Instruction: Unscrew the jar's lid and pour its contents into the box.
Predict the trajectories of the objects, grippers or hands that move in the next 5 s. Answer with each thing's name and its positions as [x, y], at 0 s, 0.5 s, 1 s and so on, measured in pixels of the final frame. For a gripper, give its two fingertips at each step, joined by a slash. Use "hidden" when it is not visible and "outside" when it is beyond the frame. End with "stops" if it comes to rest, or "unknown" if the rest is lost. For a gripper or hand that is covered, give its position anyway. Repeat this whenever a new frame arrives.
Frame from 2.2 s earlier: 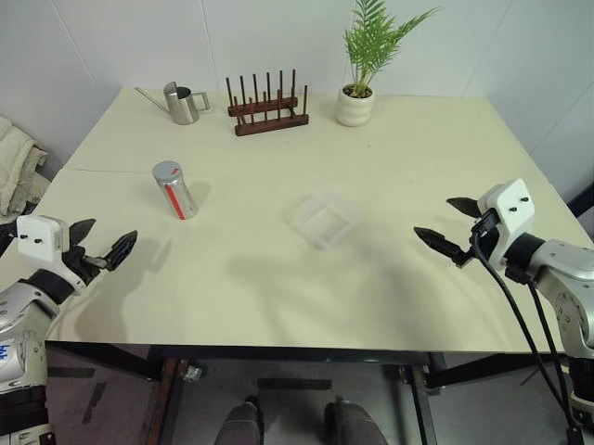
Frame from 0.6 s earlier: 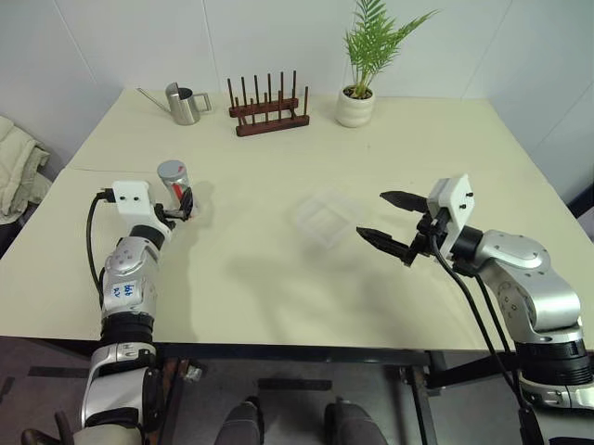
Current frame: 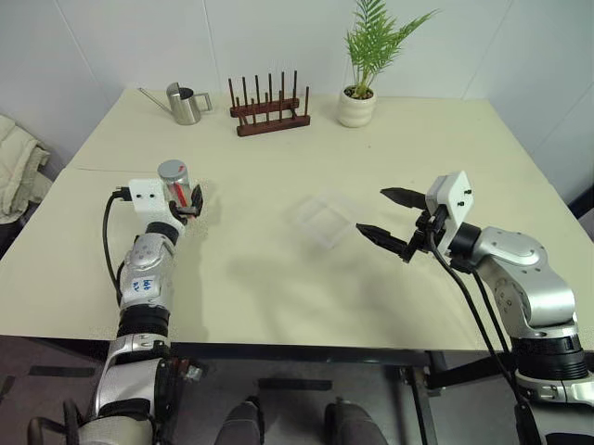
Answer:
silver jar with red stripe: [179, 190] [179, 190] [188, 184] [205, 180] [242, 200] [277, 222] [293, 219] [296, 218] [296, 219] [296, 222] [292, 228]
gray lid with red mark: [172, 170] [172, 170] [181, 164] [198, 159] [239, 176] [277, 196] [294, 193] [297, 193] [297, 194] [297, 197] [293, 201]
left gripper: [157, 184]/[199, 184] [160, 183]/[200, 183] [172, 178]/[204, 180] [191, 175]/[214, 182] [234, 191]/[248, 206] [273, 209]/[278, 230] [288, 206]/[292, 229] [291, 204]/[295, 229] [291, 205]/[296, 230] [291, 208]/[295, 232] [290, 213]/[291, 239]
right gripper: [380, 191]/[355, 224] [380, 191]/[356, 223] [381, 190]/[356, 223] [380, 187]/[354, 222] [354, 184]/[326, 222] [318, 182]/[289, 223] [303, 177]/[266, 213] [303, 171]/[265, 203] [301, 172]/[267, 200] [292, 178]/[269, 203] [283, 183]/[268, 215]

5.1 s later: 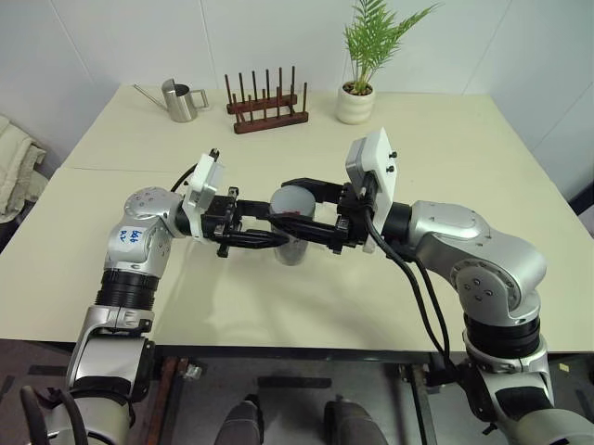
silver jar with red stripe: [291, 229] [295, 227] [297, 228] [296, 236] [286, 236] [278, 235] [279, 236] [290, 236] [294, 236] stops
gray lid with red mark: [292, 202] [294, 201] [296, 203] [296, 211] [289, 210] [279, 210] [280, 210] [290, 210] [294, 208] stops
left gripper: [290, 214]/[290, 240] [292, 212]/[292, 239] [294, 212]/[294, 240] [293, 220]/[293, 248] [284, 220]/[285, 247] [275, 220]/[277, 247] [276, 221]/[278, 247] [287, 221]/[287, 248] [291, 220]/[292, 248] stops
right gripper: [281, 184]/[267, 217] [277, 182]/[259, 222] [272, 177]/[252, 224] [270, 175]/[247, 219] [280, 177]/[258, 221] [314, 167]/[291, 209] [314, 162]/[291, 204] [274, 171]/[259, 217] [258, 173]/[247, 220] [275, 175]/[265, 222] [301, 174]/[291, 222]

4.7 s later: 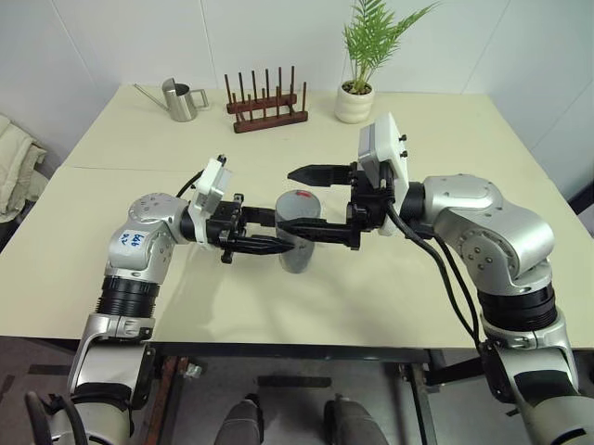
right gripper: [287, 176]/[277, 223] [311, 172]/[298, 219] [333, 166]/[317, 212] [296, 164]/[275, 211] [264, 173]/[246, 217] [271, 176]/[254, 219] [287, 180]/[272, 224] [295, 184]/[280, 229] [301, 187]/[286, 233] stops

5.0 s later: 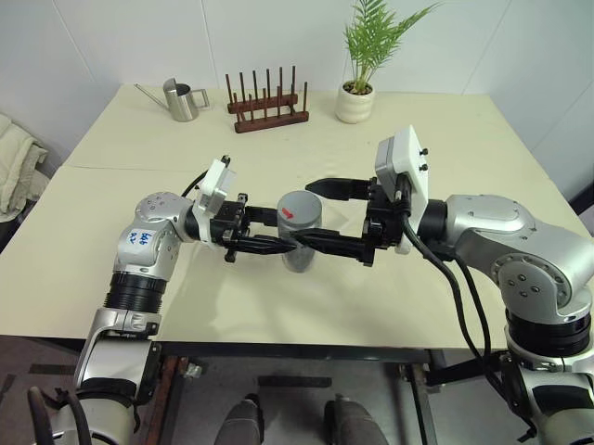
silver jar with red stripe: [299, 235] [300, 234] [300, 234] [300, 234] [300, 232] [300, 226] [301, 222] [301, 219] [301, 218] [301, 215] [298, 206]
gray lid with red mark: [300, 208] [301, 207] [302, 207] [301, 207] [301, 205] [301, 198] [302, 193] [303, 189] [303, 188] [303, 185] [332, 169]
left gripper: [296, 219]/[297, 247] [297, 218]/[298, 246] [297, 218]/[298, 246] [297, 218]/[298, 246] [297, 217]/[298, 244] [297, 211]/[299, 237] [297, 207]/[299, 233] [298, 204]/[299, 231] [297, 203]/[298, 230] [297, 200]/[299, 227] [294, 193]/[297, 219]
right gripper: [304, 187]/[290, 234] [303, 183]/[288, 227] [299, 184]/[286, 222] [298, 187]/[286, 224] [296, 187]/[286, 223] [297, 178]/[287, 215] [297, 174]/[288, 210] [297, 171]/[290, 206] [296, 169]/[290, 205] [297, 166]/[290, 202] [327, 152]/[317, 182]

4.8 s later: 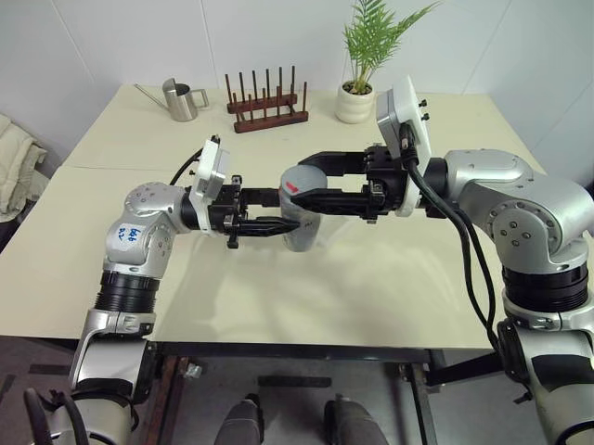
silver jar with red stripe: [302, 211] [293, 198] [267, 182] [254, 168] [274, 160] [308, 163] [343, 167] [331, 154] [302, 139] [272, 168] [261, 190]
gray lid with red mark: [303, 183] [374, 148] [410, 194] [408, 244] [408, 252] [413, 252] [418, 253] [416, 253] [414, 252] stops
left gripper: [298, 197]/[300, 224] [288, 188]/[293, 212] [260, 174]/[270, 193] [246, 161]/[260, 177] [268, 153]/[281, 169] [306, 158]/[317, 168] [343, 162]/[353, 168] [325, 151]/[337, 160] [291, 136]/[307, 149] [261, 162]/[280, 172] [249, 181]/[276, 197]
right gripper: [298, 163]/[291, 198] [372, 135]/[356, 157] [412, 184]/[393, 196] [416, 236]/[394, 244] [421, 240]/[394, 252] [433, 230]/[401, 251] [445, 220]/[407, 249] [438, 216]/[403, 248] [435, 213]/[403, 247] [422, 205]/[395, 240] [411, 208]/[388, 243]

